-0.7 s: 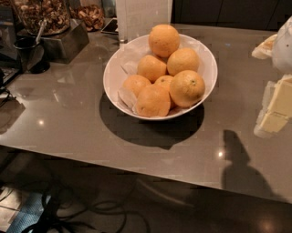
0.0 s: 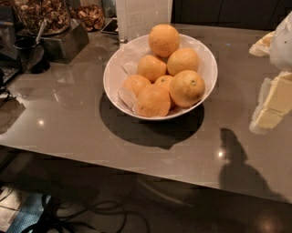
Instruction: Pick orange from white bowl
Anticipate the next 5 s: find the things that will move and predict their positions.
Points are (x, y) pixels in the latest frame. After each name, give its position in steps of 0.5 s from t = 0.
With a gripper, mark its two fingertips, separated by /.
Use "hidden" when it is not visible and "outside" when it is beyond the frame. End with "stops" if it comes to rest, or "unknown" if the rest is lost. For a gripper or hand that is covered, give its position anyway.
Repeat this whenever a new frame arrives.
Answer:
robot gripper: (256, 131)/(251, 51) (248, 128)/(246, 51) (240, 126)/(240, 51) (222, 119)/(224, 51) (204, 112)/(209, 51) (199, 108)/(204, 60) (195, 109)/(200, 60) (191, 110)/(196, 59) (186, 106)/(194, 65) (185, 102)/(193, 68) (185, 104)/(192, 71)

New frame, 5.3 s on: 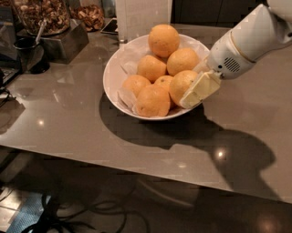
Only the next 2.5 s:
orange: (187, 89) (187, 89) (186, 89) (190, 85) (200, 73) (212, 74)
robot gripper: (184, 105)/(191, 74) (182, 106)/(190, 77) (182, 106)/(189, 78) (185, 103)/(193, 74) (195, 94)/(204, 61) (208, 98)/(217, 59)

